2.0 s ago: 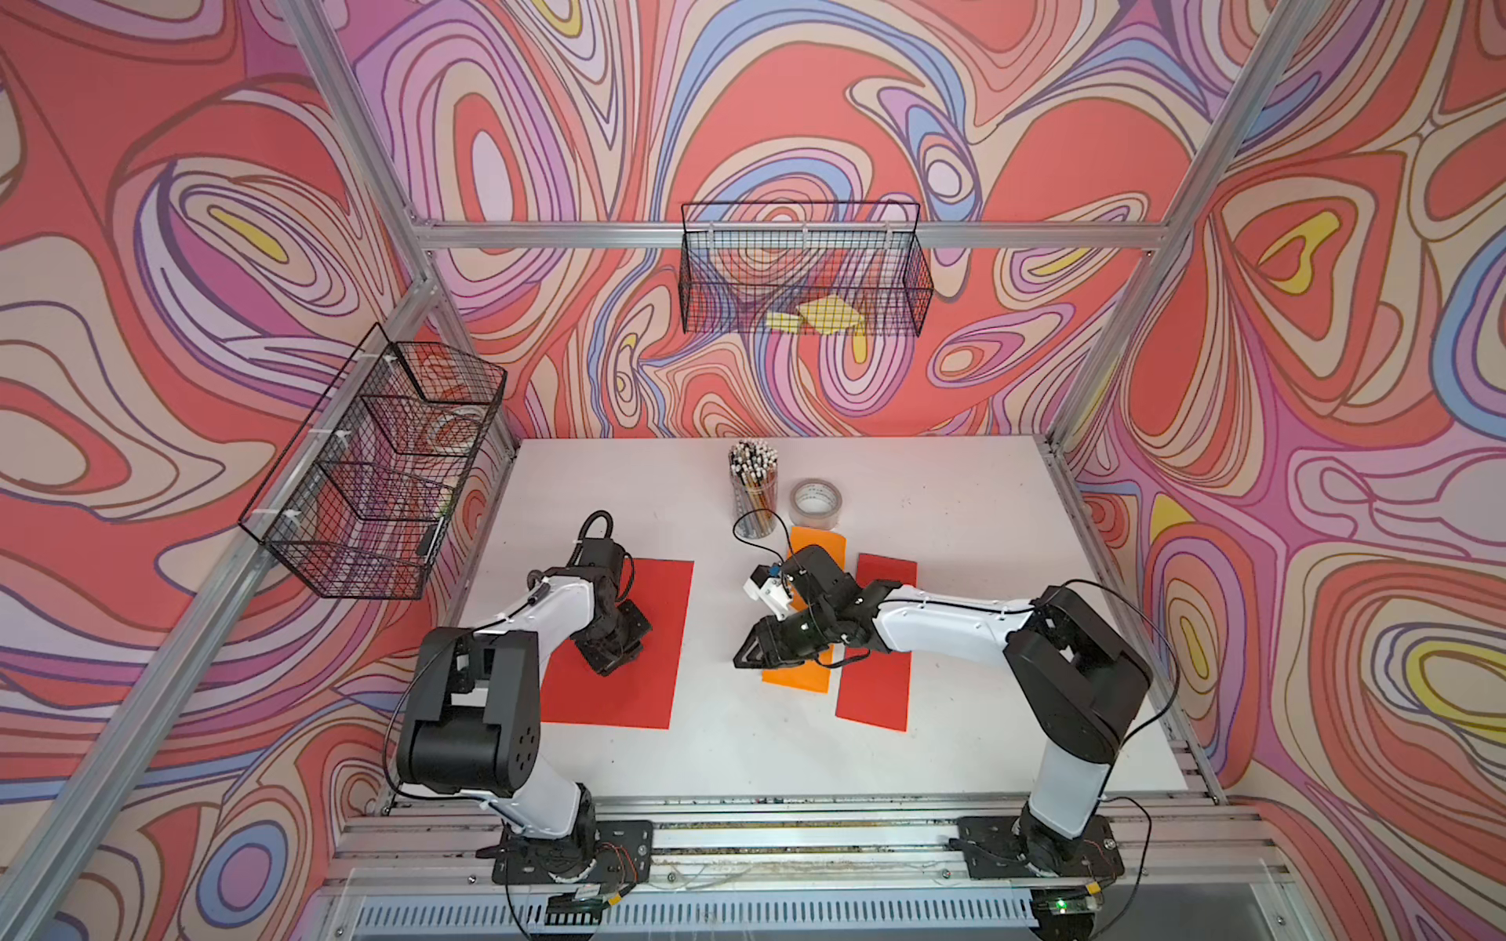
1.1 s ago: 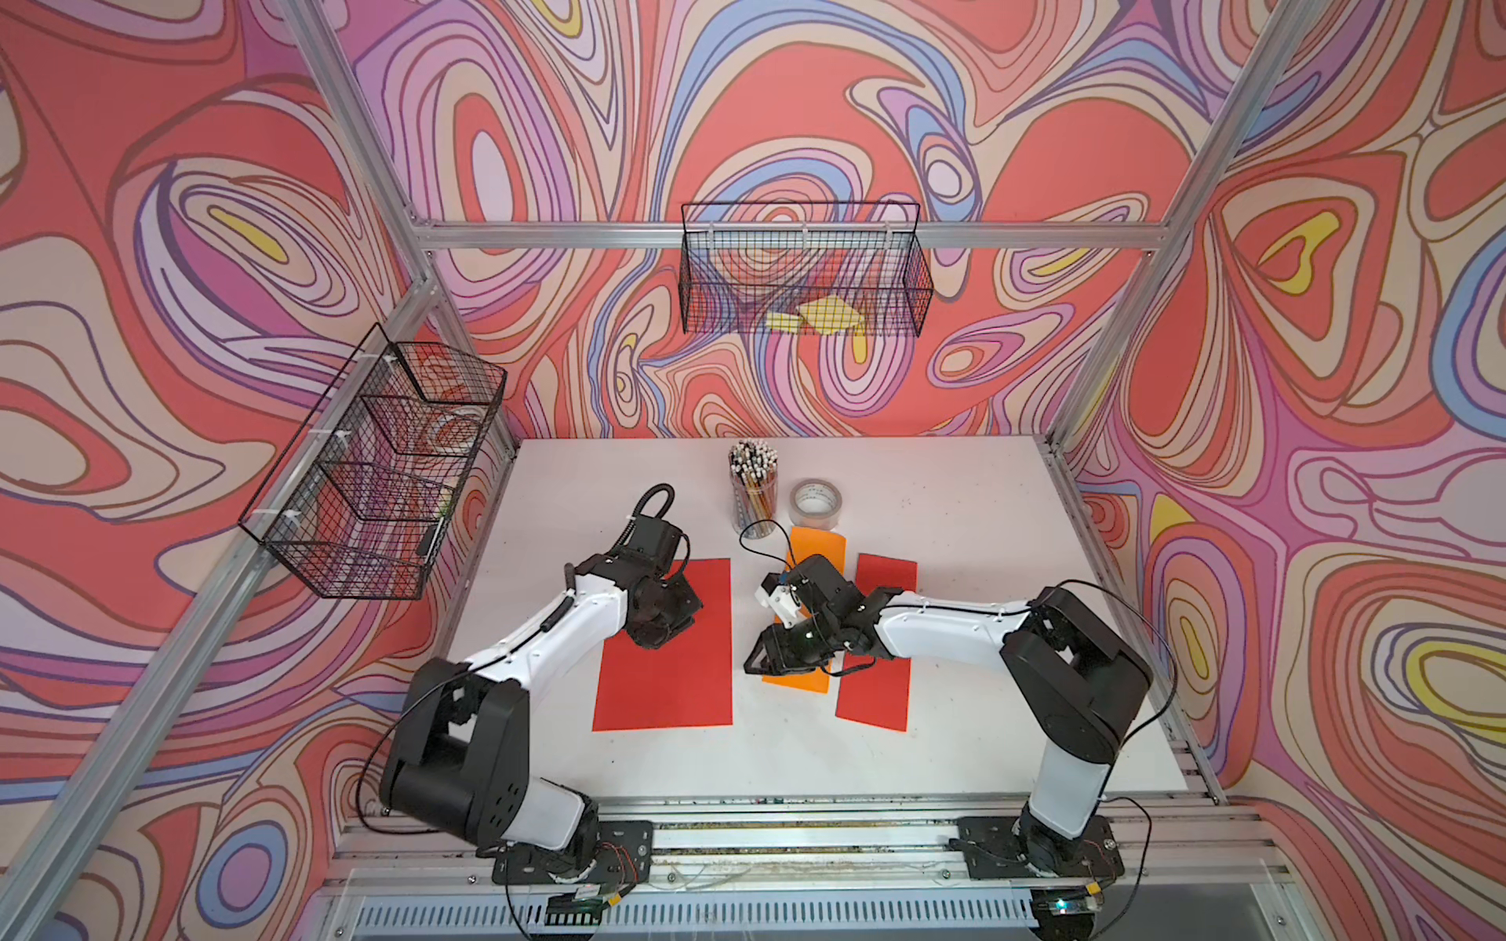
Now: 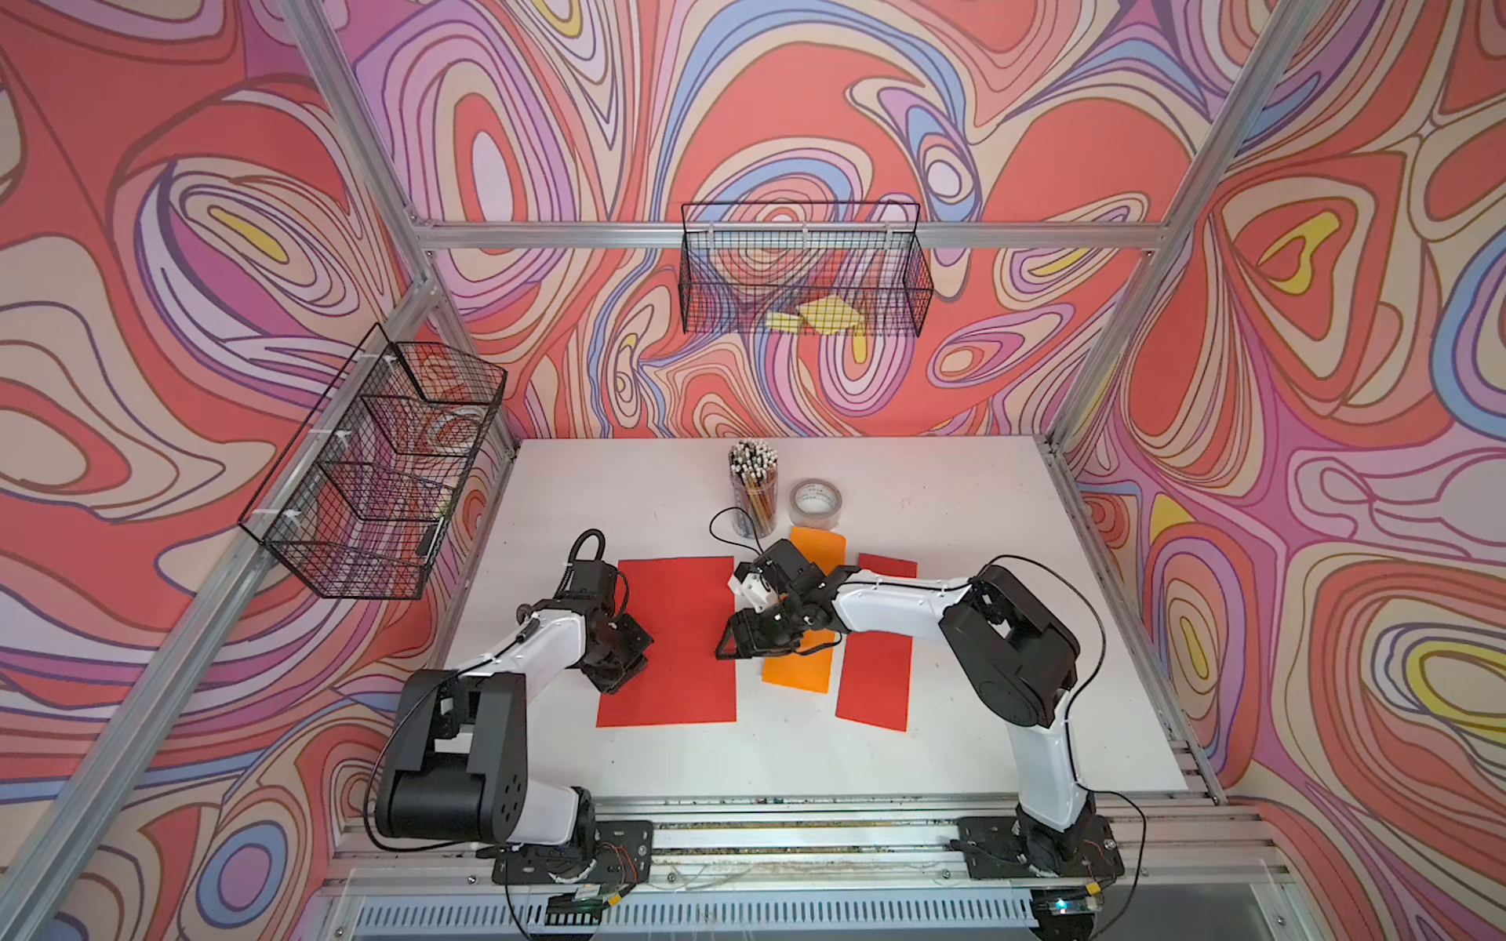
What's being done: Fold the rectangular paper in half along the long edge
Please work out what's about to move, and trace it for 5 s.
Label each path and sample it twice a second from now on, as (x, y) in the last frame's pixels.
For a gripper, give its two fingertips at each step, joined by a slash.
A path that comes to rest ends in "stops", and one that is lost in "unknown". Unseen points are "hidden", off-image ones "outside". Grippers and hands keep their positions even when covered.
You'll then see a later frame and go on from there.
large red paper sheet: (671, 640) (673, 628) (673, 626) (672, 618) (685, 624) (693, 625) (702, 616) (728, 552) (751, 559) stops
robot's left gripper: (644, 666)/(644, 665) (654, 658)/(655, 657) (656, 657)/(657, 656) (657, 657)/(657, 656) (657, 657)/(658, 656) (660, 656)/(660, 655) (641, 664)/(660, 641) (643, 585)/(674, 564) (678, 574)/(695, 564) stops
robot's right gripper: (718, 655)/(742, 654) (704, 655)/(727, 656) (681, 656)/(701, 660) (676, 607)/(695, 613) (693, 584)/(708, 590) (720, 631)/(727, 634) (725, 630)/(726, 630) (749, 559)/(750, 559) (789, 576)/(789, 576) stops

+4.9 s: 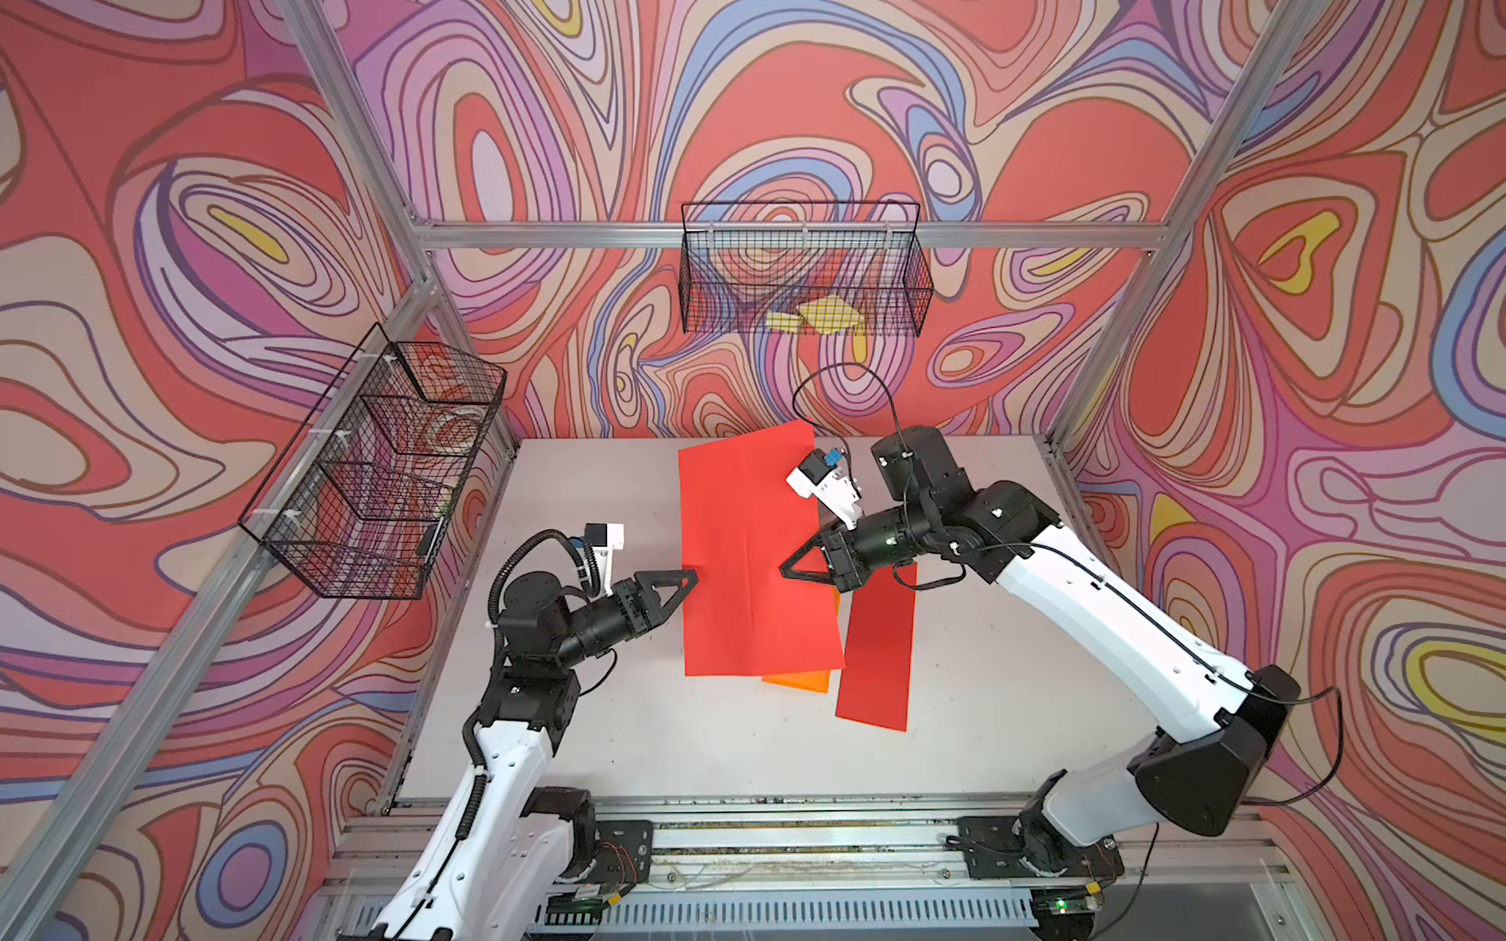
large red paper sheet: (755, 555) (758, 562) (756, 580) (761, 592) (788, 600) (788, 609) (798, 581) (789, 629) (783, 672) (793, 696) (805, 732)
robot's left gripper: (687, 583)/(696, 576) (690, 578)/(699, 570) (705, 582)/(713, 573) (716, 576)/(720, 565) (740, 579)/(736, 561) (747, 569)/(741, 554) (744, 587)/(744, 574) (744, 597)/(747, 586) (742, 619)/(747, 609) (737, 696)/(745, 687) (734, 717)/(742, 709)
robot's right gripper: (784, 569)/(784, 569) (779, 574)/(780, 573) (776, 571)/(776, 571) (782, 568)/(782, 568) (821, 586)/(821, 586) (825, 623)/(826, 622) (835, 586)/(836, 586) (823, 591)/(823, 591) (823, 660)/(824, 660) (832, 703)/(833, 703) (846, 748)/(860, 757)

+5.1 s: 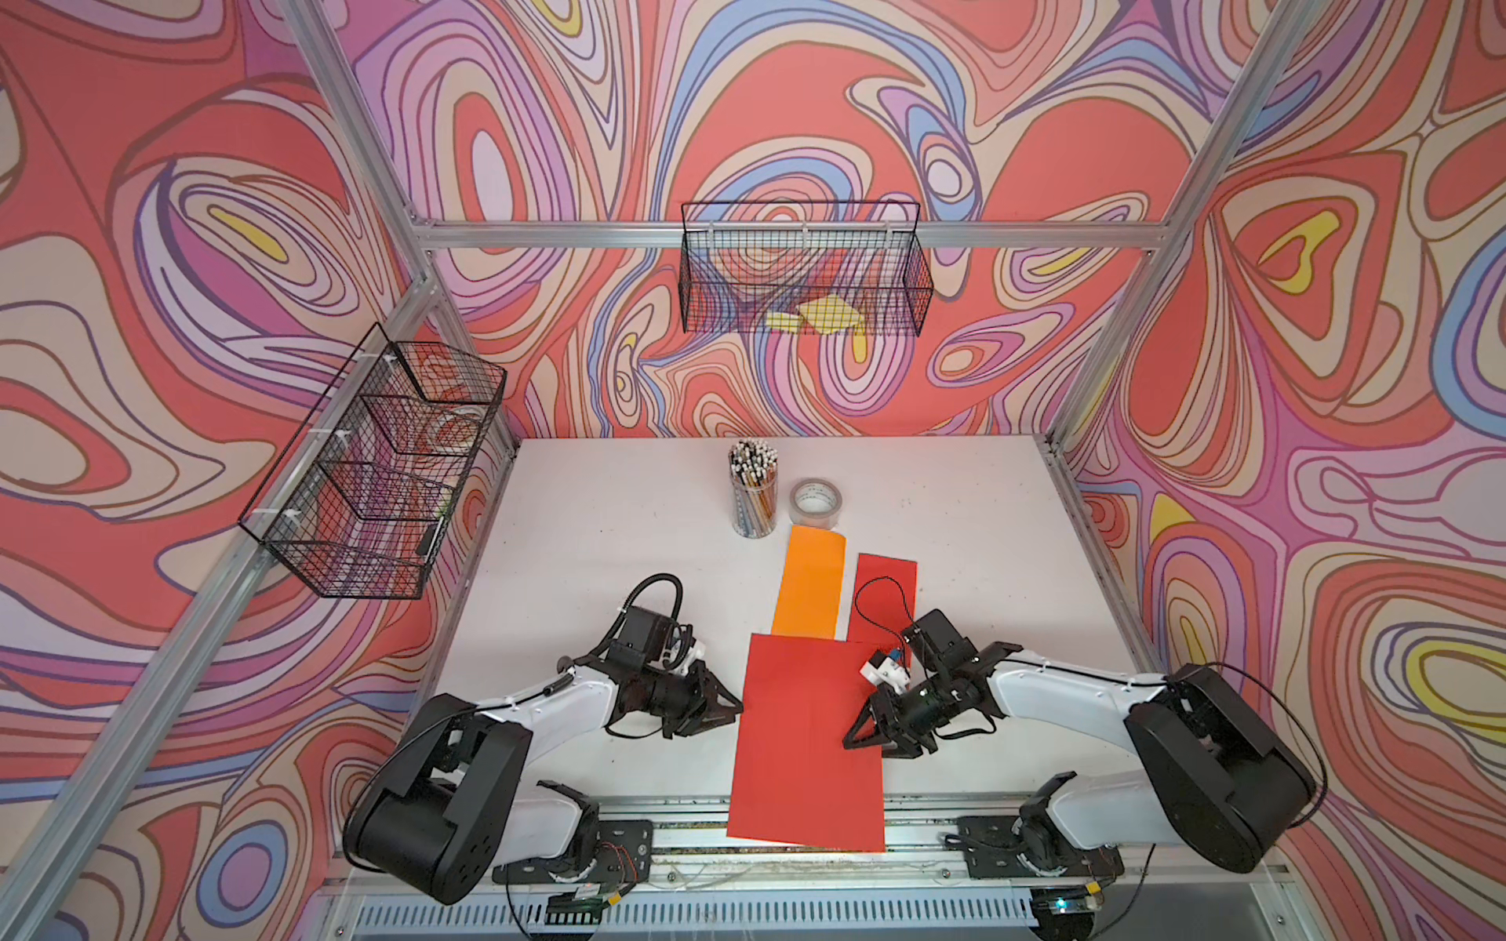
large red paper sheet: (807, 736) (805, 714) (805, 686) (814, 682) (820, 657) (814, 636) (797, 623) (795, 635) stops
robot's left gripper: (735, 719)/(743, 710) (747, 699)/(754, 692) (797, 646)/(799, 645) (796, 659)/(797, 659) (783, 670)/(783, 670) (784, 679)/(784, 678) (785, 677)/(786, 677) (755, 639)/(756, 638) (757, 654)/(758, 654) (757, 665)/(758, 664) (761, 666)/(762, 666)
robot's right gripper: (846, 745)/(861, 755) (855, 716)/(855, 716) (854, 691)/(855, 691) (860, 683)/(861, 683) (860, 646)/(861, 646) (851, 633)/(852, 633) (828, 624)/(829, 624) (832, 638)/(833, 638) (837, 646)/(838, 646) (836, 639)/(837, 639) (815, 635)/(817, 636)

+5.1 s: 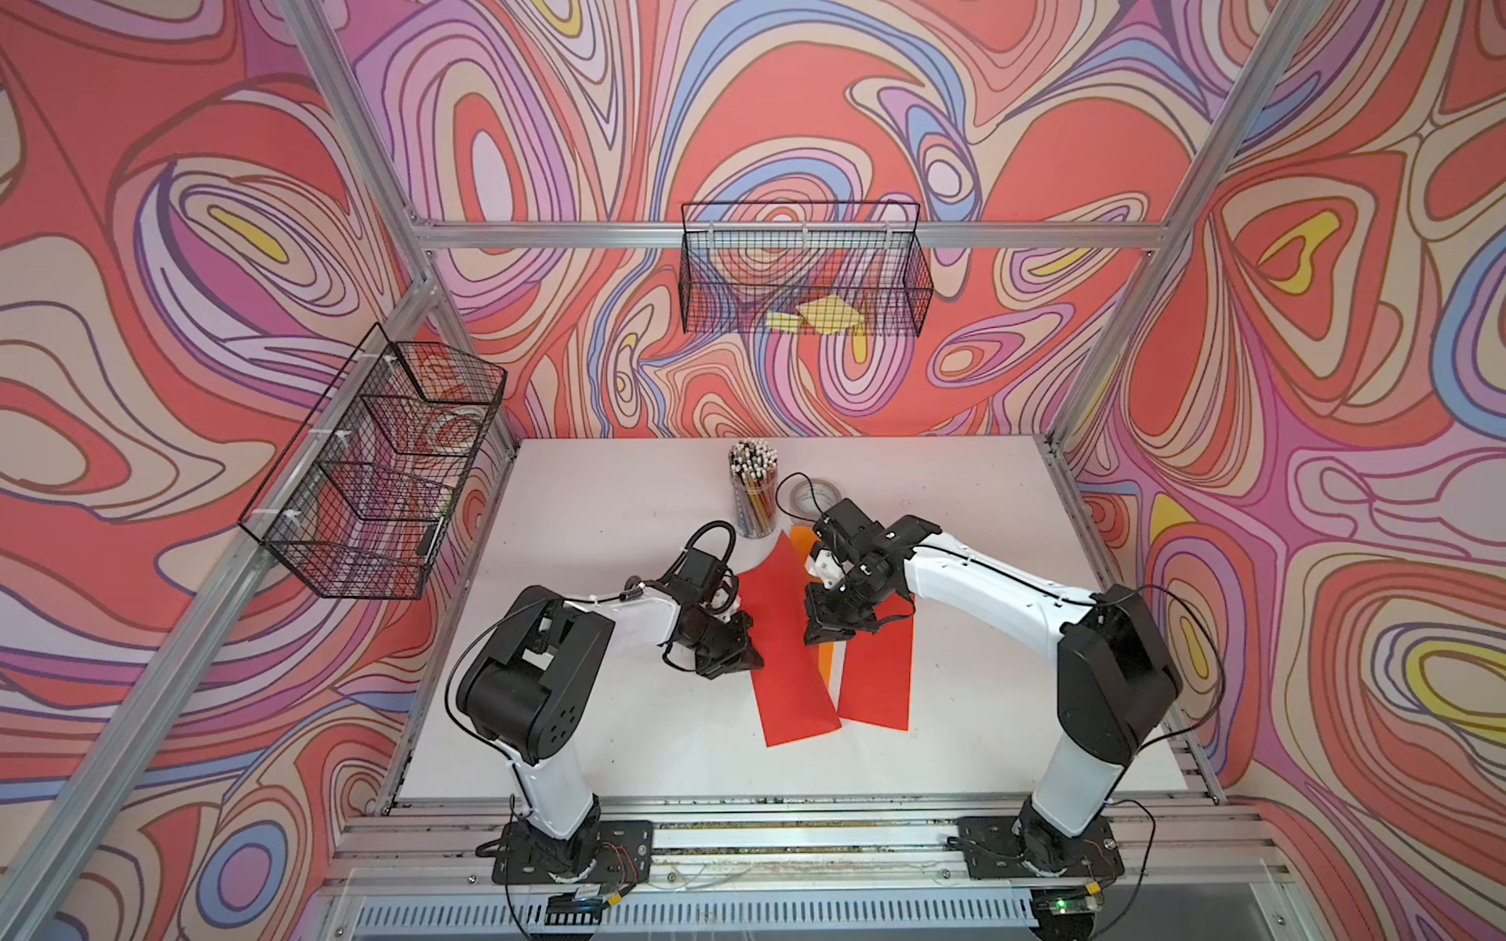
robot's right gripper: (807, 640)/(809, 641) (786, 638)/(788, 639) (773, 642)/(780, 643) (758, 637)/(771, 640) (751, 639)/(768, 644) (773, 647)/(785, 651) (775, 651)/(783, 653) (773, 654)/(780, 656) stops

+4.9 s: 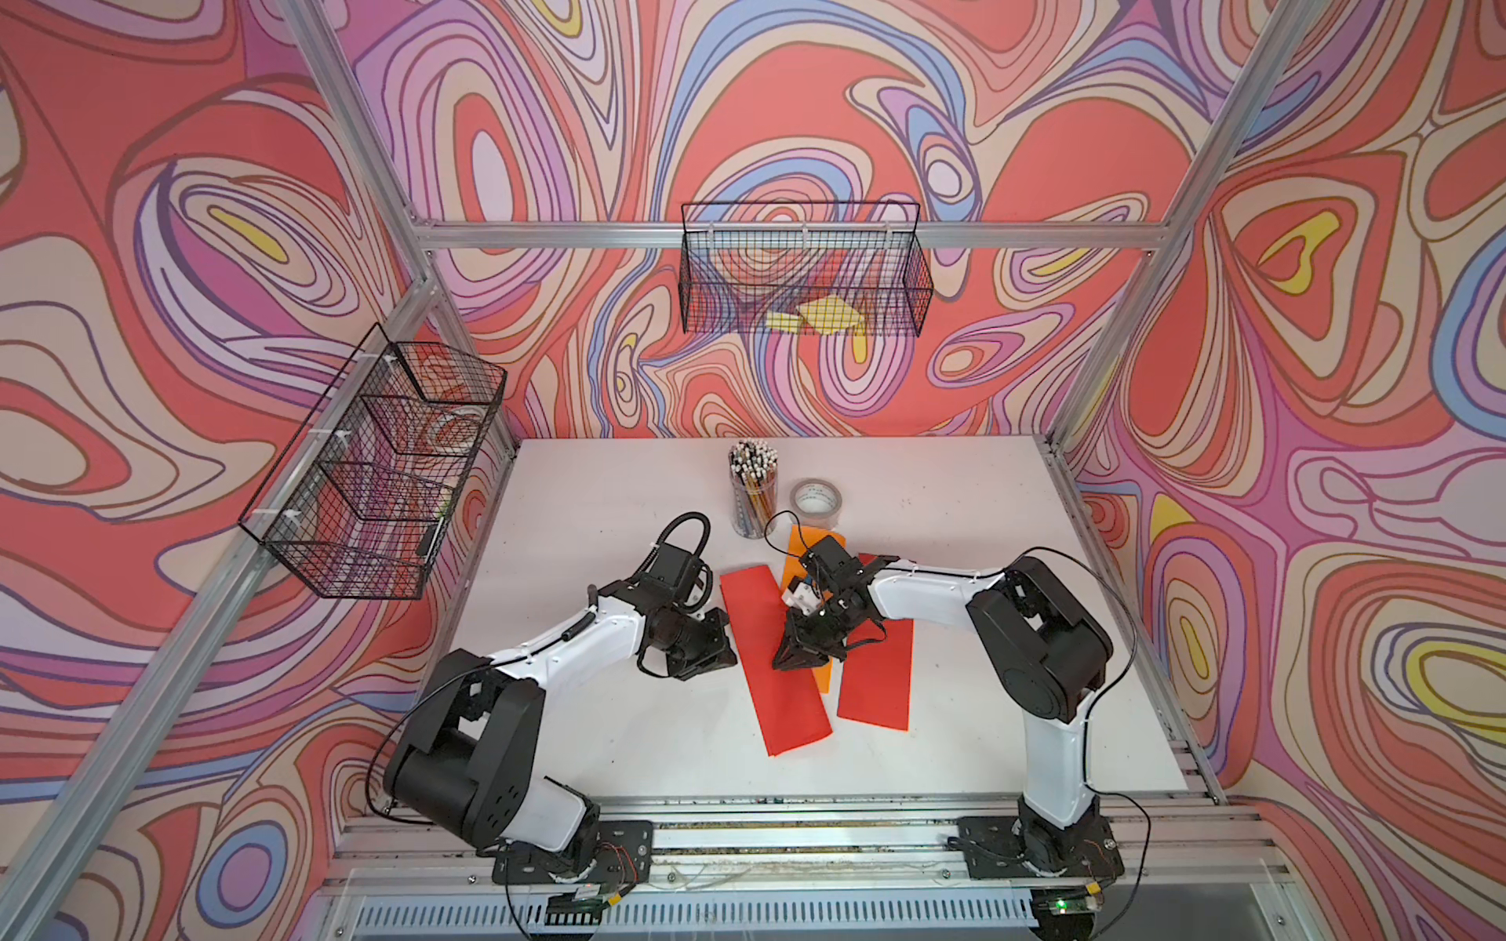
robot's right gripper: (774, 665)/(781, 667) (773, 663)/(780, 665) (772, 664)/(779, 666) (770, 662)/(777, 665) (767, 659)/(773, 661) (765, 641)/(774, 645) (804, 605)/(817, 616) (803, 630)/(816, 641) (801, 627)/(814, 637) (794, 630)/(805, 639) (797, 630)/(799, 631)

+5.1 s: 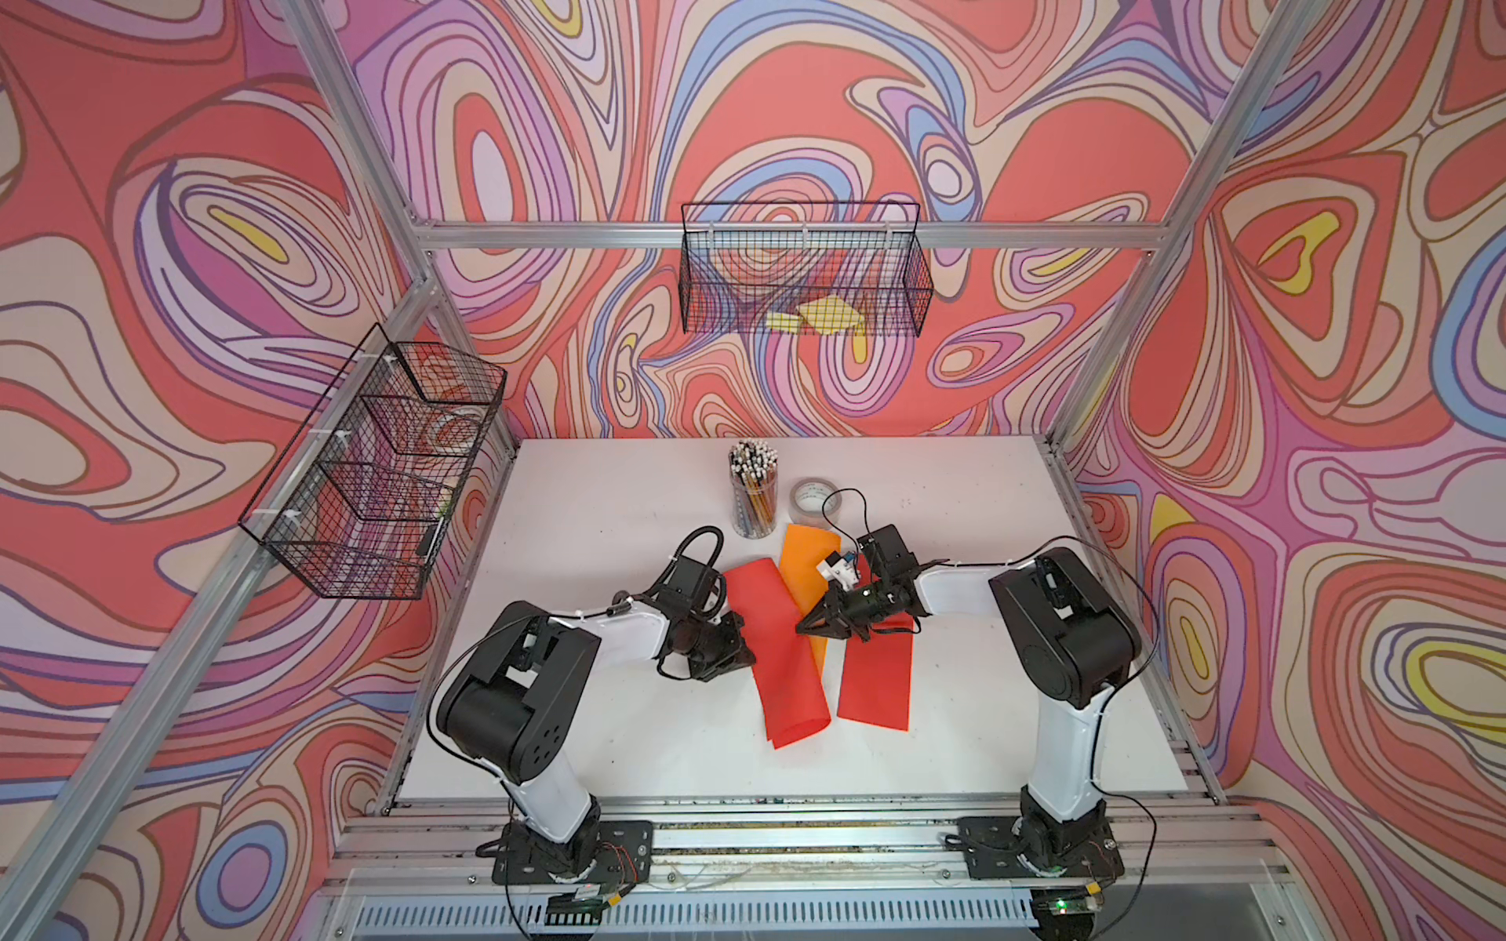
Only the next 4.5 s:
large red paper sheet: (779, 652) (781, 647) (778, 618) (780, 620) (785, 642) (790, 664) stops
robot's left gripper: (754, 662)/(754, 661) (713, 622)/(744, 600) (715, 649)/(745, 626) (711, 615)/(738, 600) (729, 616)/(741, 608) (776, 635)/(782, 632) (774, 663)/(776, 662) stops
robot's right gripper: (797, 630)/(798, 630) (801, 623)/(802, 623) (798, 581)/(798, 581) (795, 597)/(796, 598) (805, 639)/(806, 639) (808, 650)/(808, 650) (808, 651)/(809, 652) (810, 655)/(816, 660) (813, 664)/(818, 669) (807, 670)/(810, 672)

